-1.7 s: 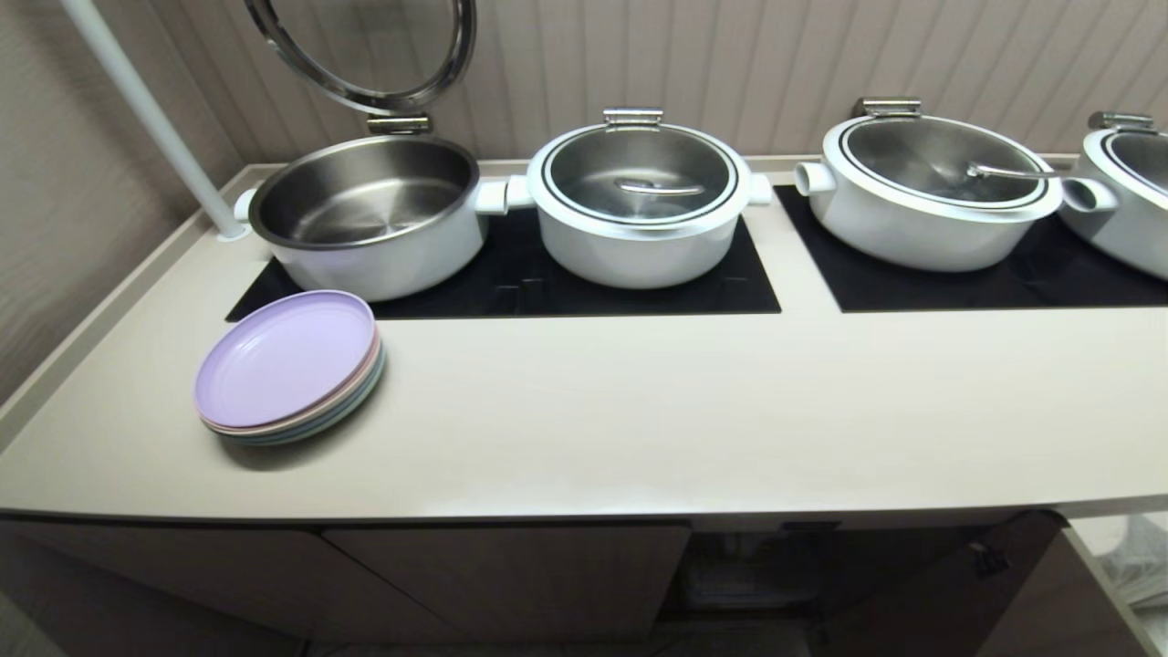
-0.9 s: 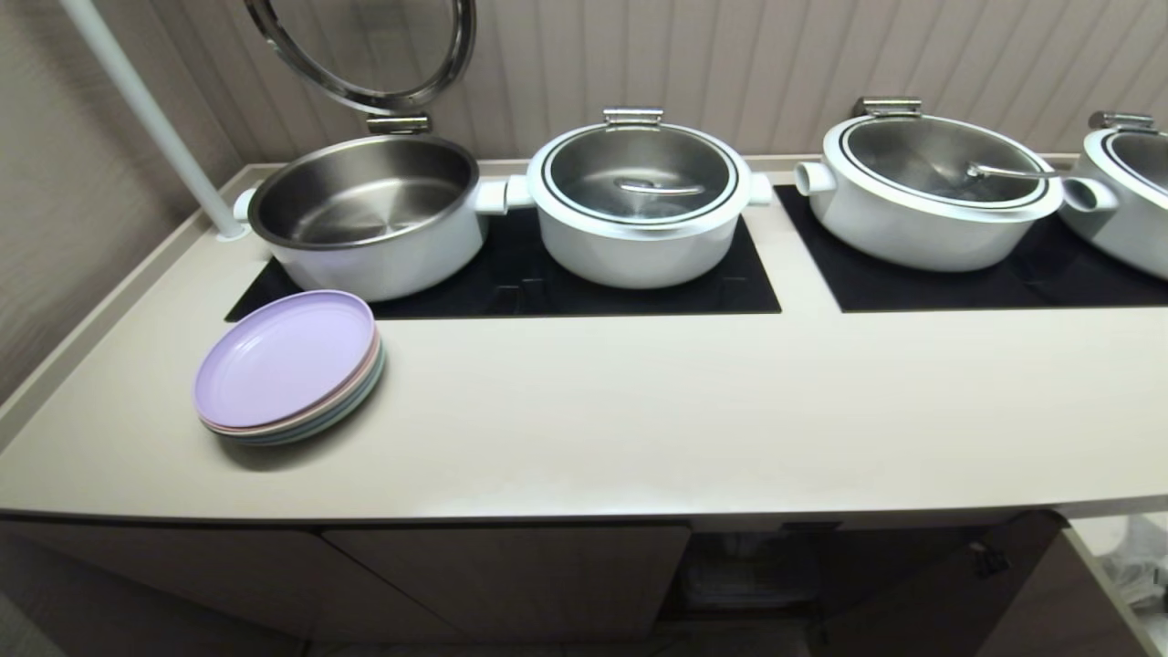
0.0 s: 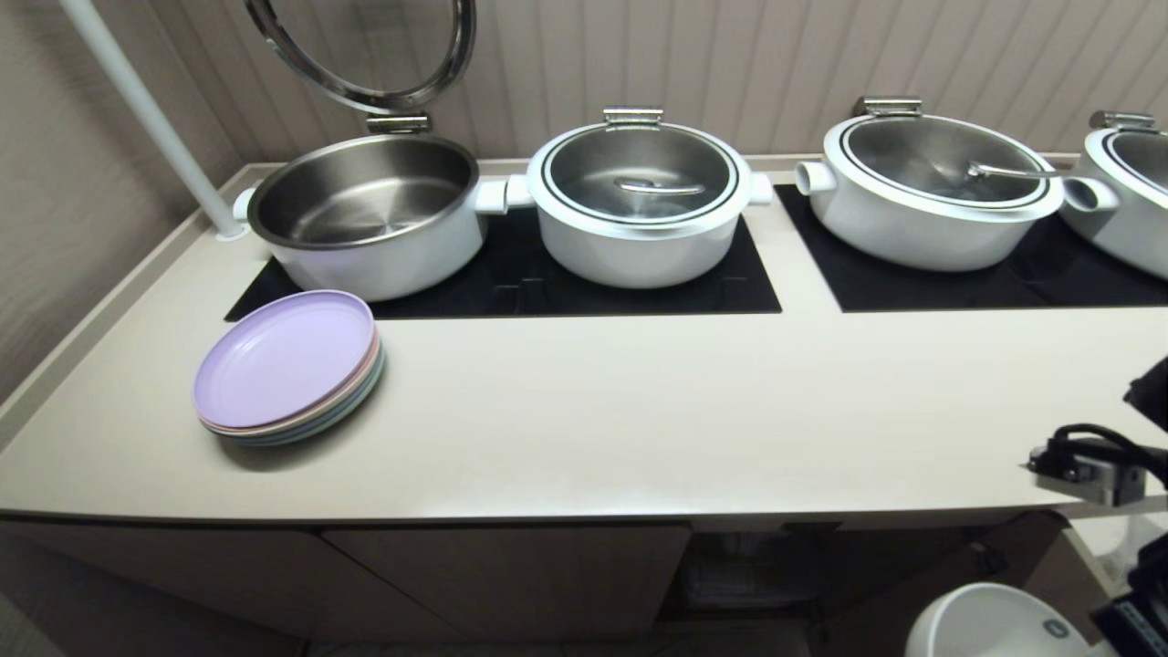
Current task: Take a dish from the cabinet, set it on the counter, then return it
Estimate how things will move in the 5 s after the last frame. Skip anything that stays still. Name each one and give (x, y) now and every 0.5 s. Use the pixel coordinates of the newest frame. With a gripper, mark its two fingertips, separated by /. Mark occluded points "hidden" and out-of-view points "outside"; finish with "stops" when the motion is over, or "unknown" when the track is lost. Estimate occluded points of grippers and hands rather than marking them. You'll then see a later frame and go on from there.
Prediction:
white bowl: (1000, 652) (929, 580) (847, 485) (821, 452) (804, 427) stops
robot's right gripper: outside (957, 569)/(964, 567) (879, 488)/(886, 489) (840, 454)/(847, 455) (836, 437)/(843, 438) (833, 435)/(840, 436) stops

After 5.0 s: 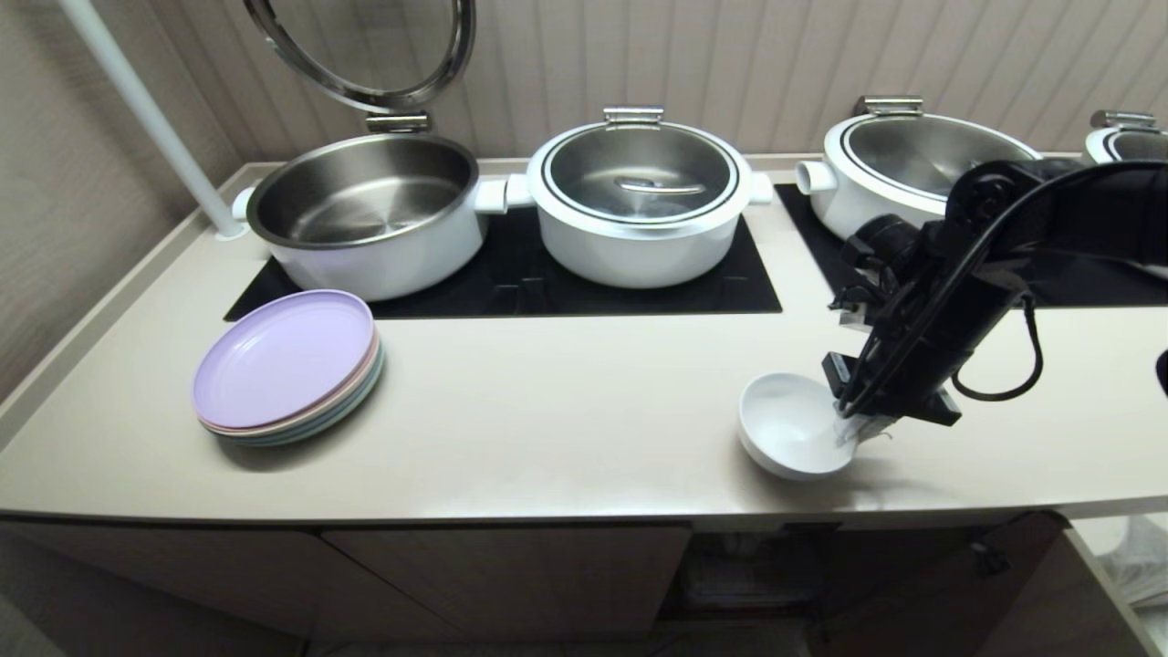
robot's right gripper: (826, 436)/(833, 438) (796, 425)/(851, 437) (785, 418)/(859, 435) (789, 405)/(872, 423) (820, 392)/(872, 402) (869, 386)/(872, 387) (948, 375)/(952, 375) (1100, 415)/(1104, 414) (1163, 542)/(1166, 542) (1163, 652)/outside outside

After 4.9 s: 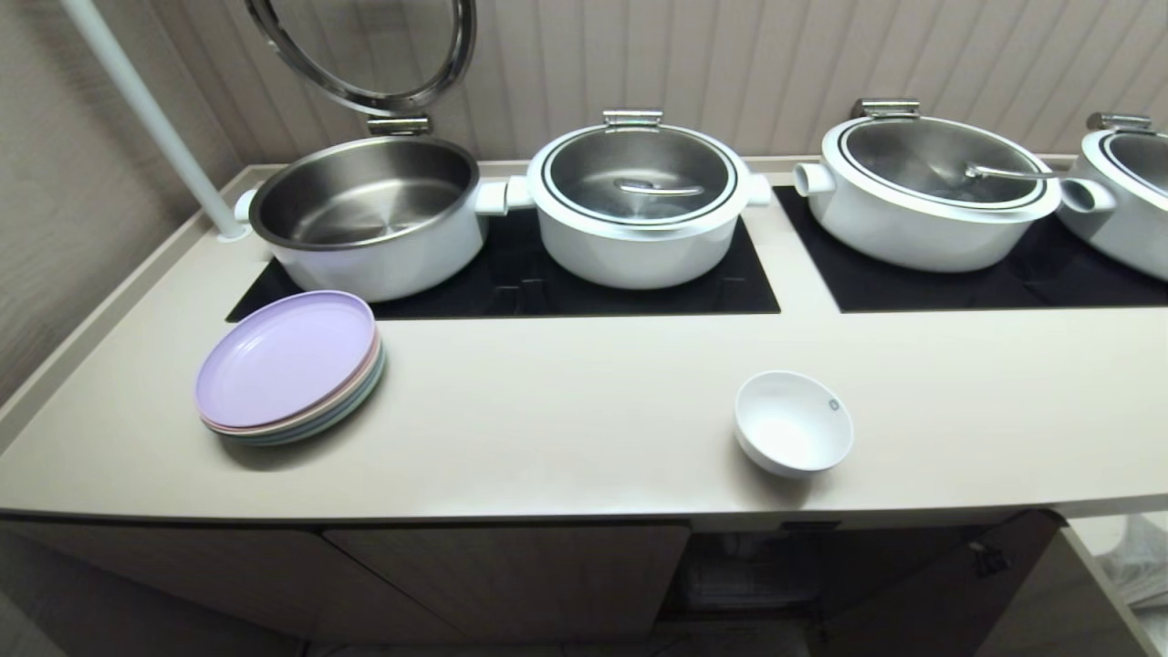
robot's right gripper: outside outside outside outside (1155, 523)/(1160, 521) (1107, 380)/(1111, 379) (1027, 353)/(1030, 352) (994, 355)/(997, 354) (962, 352)/(965, 351) (915, 343)/(918, 342) (872, 344)/(875, 343)

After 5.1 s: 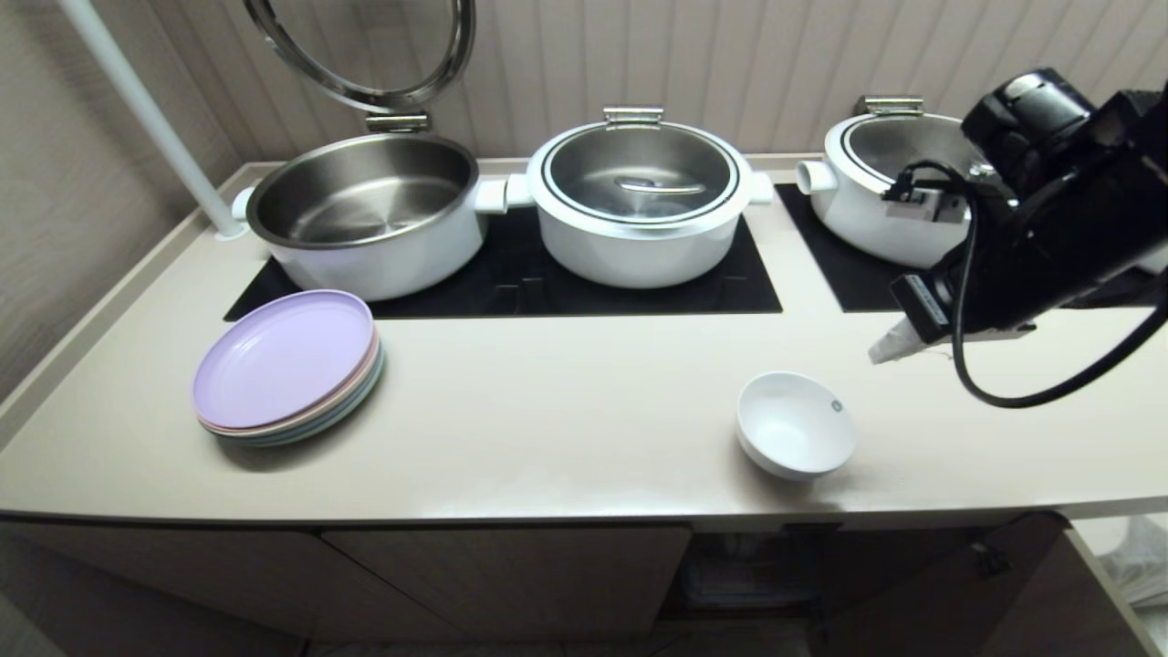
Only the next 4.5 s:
robot's right gripper: (869, 348)/(872, 348) (853, 376)/(856, 375) (831, 387)/(859, 383) (812, 393)/(870, 383) (804, 394)/(873, 381) (798, 403)/(872, 387) (769, 404)/(842, 391) (755, 408)/(827, 395) (757, 408)/(830, 396) (768, 405)/(843, 394)

